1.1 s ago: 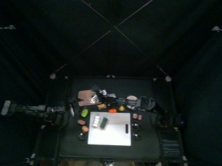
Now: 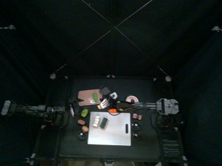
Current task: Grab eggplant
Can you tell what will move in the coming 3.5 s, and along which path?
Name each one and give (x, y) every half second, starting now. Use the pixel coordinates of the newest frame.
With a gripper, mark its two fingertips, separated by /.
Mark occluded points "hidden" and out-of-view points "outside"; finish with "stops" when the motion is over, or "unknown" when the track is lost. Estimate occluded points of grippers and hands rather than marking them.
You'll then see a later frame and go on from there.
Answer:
robot's right gripper: (99, 99)/(104, 95) (110, 99)/(115, 96) (121, 100)/(127, 98) (125, 102)/(131, 100) (128, 102)/(134, 101) (128, 103)/(135, 102) (127, 103)/(134, 102) (128, 102)/(133, 101)

